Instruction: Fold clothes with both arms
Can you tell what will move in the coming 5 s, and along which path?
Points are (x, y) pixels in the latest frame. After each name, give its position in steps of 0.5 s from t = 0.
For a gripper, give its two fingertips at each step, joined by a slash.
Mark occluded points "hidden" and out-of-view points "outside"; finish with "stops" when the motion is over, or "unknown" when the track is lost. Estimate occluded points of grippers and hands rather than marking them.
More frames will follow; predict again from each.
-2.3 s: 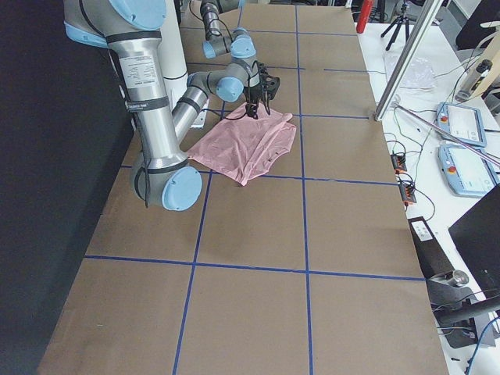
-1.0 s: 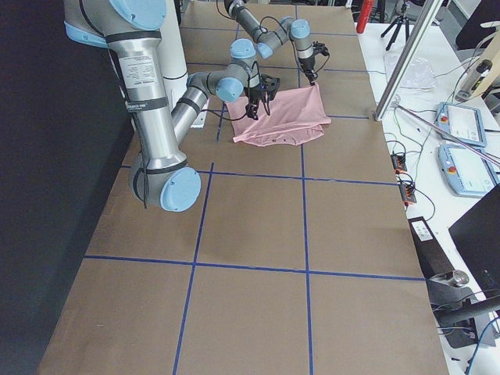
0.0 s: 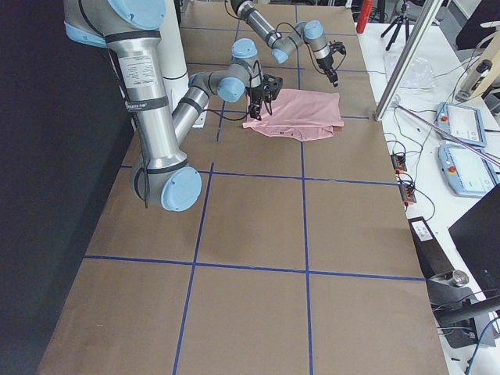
robot's left gripper: (332, 83)/(335, 86) (302, 68)/(308, 73) (267, 71)/(275, 77) (246, 82)/(255, 89) (244, 84)/(253, 91) (245, 86)/(253, 92) (249, 89)/(250, 90) (248, 85)/(249, 85) stops
robot's right gripper: (267, 103)/(260, 119) (268, 103)/(261, 120) (268, 104)/(260, 120) (268, 104)/(260, 120) (268, 104)/(261, 120) (268, 104)/(261, 120) (268, 105)/(261, 121) (265, 109)/(257, 124) (259, 115)/(249, 128) stops

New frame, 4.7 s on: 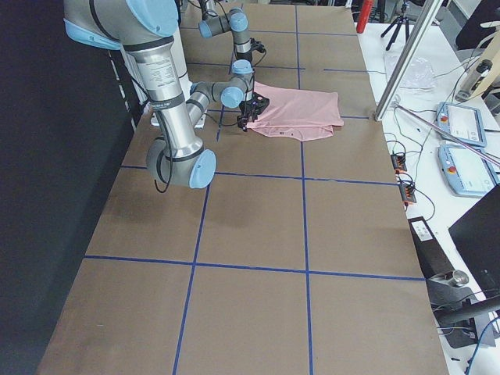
pink shirt: (295, 112) (295, 112) (295, 112) (294, 113) (293, 114) (289, 113) (284, 112) (278, 111) (278, 111) (283, 111) (287, 112)
robot's left gripper: (249, 83)/(249, 83) (249, 83)/(249, 83) (249, 83)/(249, 83) (249, 83)/(249, 83) (249, 83)/(249, 83) (245, 81)/(245, 81) (225, 76)/(225, 76) (232, 73)/(233, 74) (269, 76)/(269, 76) (302, 77)/(304, 79) (307, 68)/(315, 73)
robot's right gripper: (255, 120)/(245, 131) (257, 119)/(247, 130) (257, 121)/(248, 131) (254, 125)/(250, 130) (252, 126)/(252, 126) (251, 117)/(250, 118) (236, 110)/(235, 111) (242, 109)/(241, 110) (274, 109)/(273, 110) (313, 115)/(309, 121) (332, 116)/(323, 129)

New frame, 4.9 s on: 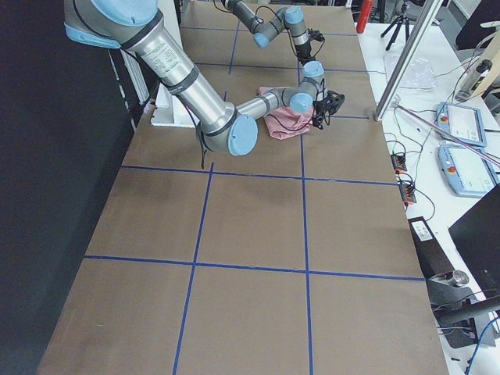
robot's left gripper: (307, 70)/(314, 75) (318, 45)/(324, 51) outside/(322, 9) outside outside outside outside stops
robot's right gripper: (330, 115)/(322, 129) (341, 127)/(334, 142) (335, 172)/(337, 190) (296, 227)/(302, 254) (277, 247)/(280, 276) (280, 246)/(282, 274) (285, 241)/(286, 269) (285, 240)/(286, 268) (288, 231)/(289, 259) stops

